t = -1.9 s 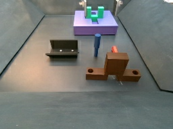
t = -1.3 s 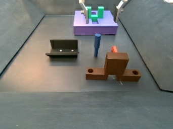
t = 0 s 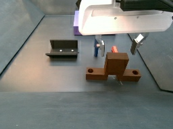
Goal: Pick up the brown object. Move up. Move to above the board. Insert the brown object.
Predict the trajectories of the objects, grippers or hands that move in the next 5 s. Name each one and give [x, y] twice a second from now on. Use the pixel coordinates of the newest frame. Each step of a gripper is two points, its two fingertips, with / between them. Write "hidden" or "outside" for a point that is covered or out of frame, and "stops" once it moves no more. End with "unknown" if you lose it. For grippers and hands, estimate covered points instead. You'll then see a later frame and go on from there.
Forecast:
gripper: [102, 54]/[130, 53] [103, 57]/[130, 56] [103, 58]/[130, 58] [103, 63]/[129, 62] [103, 67]/[128, 66] [103, 68]/[128, 67] [103, 67]/[129, 68] [102, 66]/[128, 67] [102, 66]/[128, 66] [109, 65]/[121, 66] [111, 65]/[123, 65]

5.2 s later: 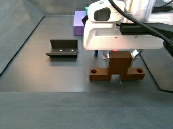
brown T-shaped block: [118, 67] [118, 62] [119, 57] [126, 32] [136, 2] hidden hidden hidden hidden hidden hidden
gripper: [111, 65]/[123, 65] [109, 64]/[121, 64] [110, 58]/[122, 58] [119, 24]/[135, 24] outside outside outside outside outside outside outside

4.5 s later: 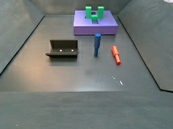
brown T-shaped block: hidden hidden hidden hidden [91, 1] [92, 2] [94, 3] [93, 4] [95, 4] stops

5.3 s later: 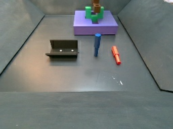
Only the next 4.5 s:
brown T-shaped block: [96, 4] [96, 7] [96, 9] [95, 12] [95, 13] [95, 13] [95, 13] [95, 14] [95, 15] [95, 16]
gripper: outside outside outside/[95, 2] [93, 3]/[94, 5] [92, 5]/[93, 7] [92, 5]/[92, 8] [92, 5]/[93, 8] [92, 5]/[93, 8] [93, 7]/[93, 9] [93, 9]/[93, 11]

